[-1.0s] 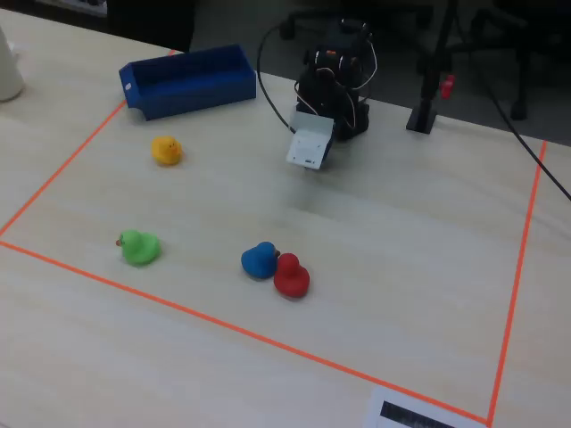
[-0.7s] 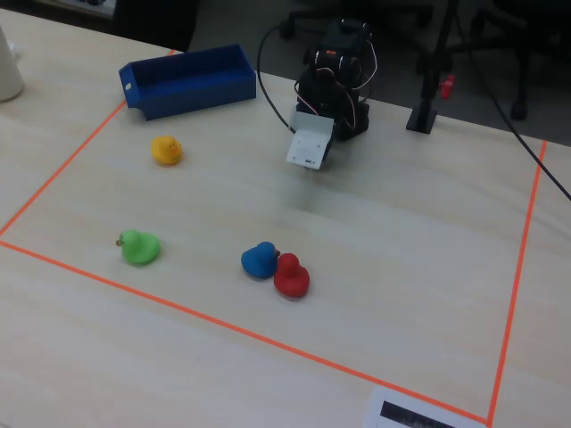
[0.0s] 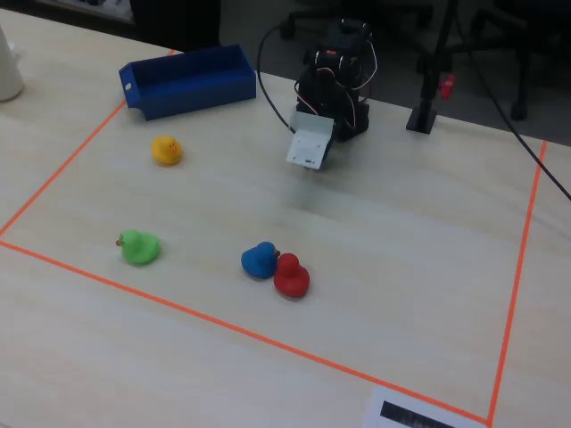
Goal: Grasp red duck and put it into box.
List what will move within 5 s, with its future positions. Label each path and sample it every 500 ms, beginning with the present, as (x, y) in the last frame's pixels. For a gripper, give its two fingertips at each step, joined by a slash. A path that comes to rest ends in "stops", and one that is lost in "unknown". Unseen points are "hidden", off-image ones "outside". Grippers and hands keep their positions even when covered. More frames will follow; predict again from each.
black robot gripper: (305, 169)/(310, 170) (305, 169)/(310, 170) (305, 169)/(310, 170) (305, 169)/(310, 170) (306, 179)/(313, 179) (298, 201)/(316, 203) (285, 229)/(316, 233) (272, 257)/(316, 263) (267, 264)/(313, 271) (267, 259)/(304, 266) (266, 263)/(284, 267)

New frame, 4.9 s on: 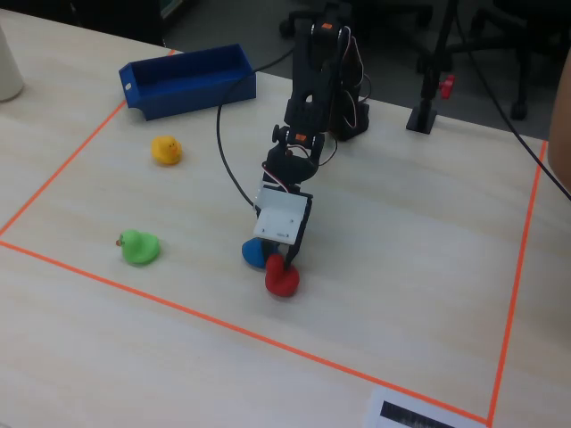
red duck: (281, 276) (277, 264) (201, 163) (172, 84) (181, 62) (194, 68) (199, 70) stops
black robot gripper: (267, 265)/(285, 269) (264, 254)/(280, 259) (194, 152)/(207, 159) (167, 75)/(177, 81) (171, 52)/(181, 58) (177, 54)/(187, 60) (154, 51)/(178, 49) (261, 133)/(269, 136) (307, 169)/(311, 170) stops

